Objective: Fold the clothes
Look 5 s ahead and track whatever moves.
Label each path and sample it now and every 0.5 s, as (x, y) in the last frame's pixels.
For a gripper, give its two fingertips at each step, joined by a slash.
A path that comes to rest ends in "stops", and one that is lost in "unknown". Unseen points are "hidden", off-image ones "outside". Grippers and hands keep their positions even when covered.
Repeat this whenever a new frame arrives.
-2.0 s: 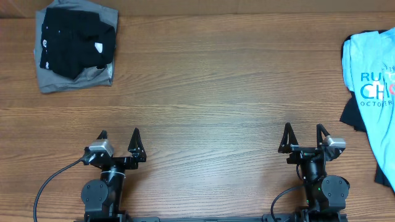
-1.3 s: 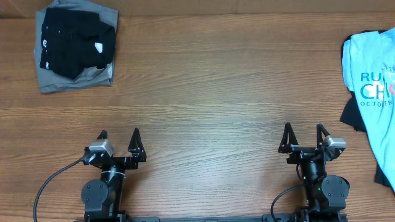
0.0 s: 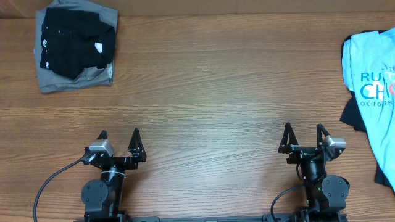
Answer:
robot's right gripper: (287, 124)/(317, 125) (287, 124)/(317, 125) (287, 124)/(317, 125) (287, 124)/(318, 125) (263, 138)/(280, 128) (277, 137)/(296, 119) (302, 48)/(334, 60) (321, 45)/(351, 53) (340, 70)/(366, 78) (338, 78)/(358, 82) (347, 81)/(349, 81)

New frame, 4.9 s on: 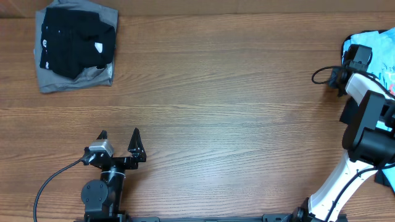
light blue printed T-shirt: (379, 93) (379, 93) (382, 69) (378, 89) (300, 86) (223, 100) stops
robot's left gripper: (106, 132)/(135, 129) (106, 132)/(135, 129) (106, 132)/(135, 129) (106, 132)/(135, 129) (106, 132)/(135, 129) (106, 132)/(135, 129) (106, 132)/(135, 129) (112, 132)/(138, 129) (137, 132)/(153, 135) (124, 128)/(150, 120) (115, 152)/(143, 134)
robot's right gripper: (346, 80)/(350, 81) (349, 81)/(349, 81) (376, 54)/(376, 54) (329, 44)/(329, 44) (197, 59)/(197, 59) (128, 108)/(156, 99) (215, 96)/(247, 97) (234, 138)/(268, 140) (226, 135)/(258, 138) (222, 129)/(253, 132) (227, 129)/(259, 132)

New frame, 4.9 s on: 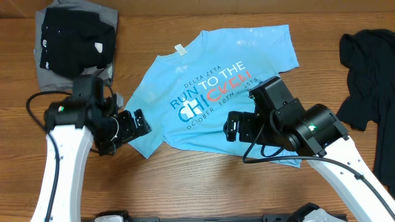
robot's left gripper: (120, 146)/(148, 131) (116, 155)/(142, 138) (121, 155)/(141, 142) (134, 151)/(139, 148) (137, 149)/(138, 149) stops
robot's right gripper: (226, 130)/(258, 133) (230, 127)/(264, 131) (256, 125)/(290, 136) (280, 132)/(313, 149) (283, 139)/(308, 162) (300, 147)/(315, 174) (293, 160)/(303, 179) (294, 159)/(301, 174) (297, 161)/(301, 168) (299, 165)/(299, 165) (296, 156)/(303, 170)

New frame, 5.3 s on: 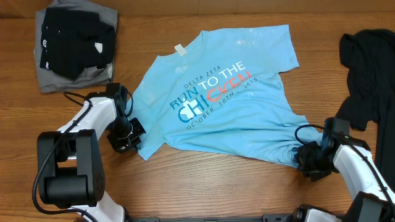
light blue printed T-shirt: (223, 100) (221, 103) (218, 106) (218, 111) (218, 111) (218, 111) (218, 111) (216, 108) (211, 103) (208, 101) (208, 101)
robot's left gripper: (137, 149)/(138, 149) (133, 157)/(133, 157) (120, 149)/(120, 148) (120, 149)/(120, 149) (121, 149)/(121, 149) (121, 148)/(121, 148) (121, 147)/(122, 147) (121, 137)/(122, 137) (124, 144)/(124, 144) (129, 149)/(129, 149) (129, 149)/(129, 148)
robot's right gripper: (296, 163)/(299, 168) (299, 173)/(299, 173) (314, 154)/(315, 157) (304, 154)/(313, 170) (284, 177)/(290, 187) (287, 152)/(293, 163) (293, 141)/(297, 148) (286, 121)/(288, 126) (259, 98)/(261, 101) (269, 62)/(280, 72) (289, 97)/(304, 106)

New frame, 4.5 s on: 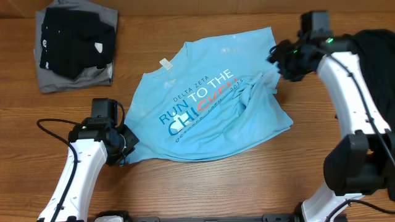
robot's right gripper: (269, 62)/(280, 72) (289, 97)/(304, 106) (301, 118)/(316, 130) (284, 132)/(295, 143) (283, 134)/(290, 141) (282, 131)/(289, 138) (285, 131)/(285, 132) (285, 133)/(286, 133) (282, 129)/(289, 136) (280, 127)/(289, 136) (282, 130)/(290, 138)

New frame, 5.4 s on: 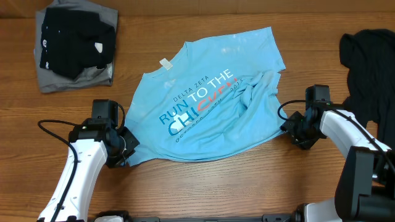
light blue printed T-shirt: (208, 101) (208, 101) (208, 101) (208, 101) (208, 102) (210, 103) (211, 105) (196, 114) (181, 122) (173, 128) (175, 128)
robot's left gripper: (129, 152)/(129, 152) (129, 151)/(129, 151) (129, 150)/(129, 150) (129, 150)/(129, 149) (129, 150)/(129, 150) (126, 150)/(126, 150) (115, 142)/(115, 142) (91, 136)/(91, 136) (86, 141)/(86, 141) (98, 143)/(99, 143) (103, 140)/(103, 140)
robot's right gripper: (284, 133)/(295, 143) (284, 133)/(294, 142) (283, 127)/(293, 136) (284, 128)/(291, 133) (286, 129)/(286, 129) (291, 149)/(291, 149) (301, 154)/(301, 154) (317, 133)/(319, 135) (329, 122)/(333, 125) (273, 126)/(287, 134) (230, 137)/(247, 143)

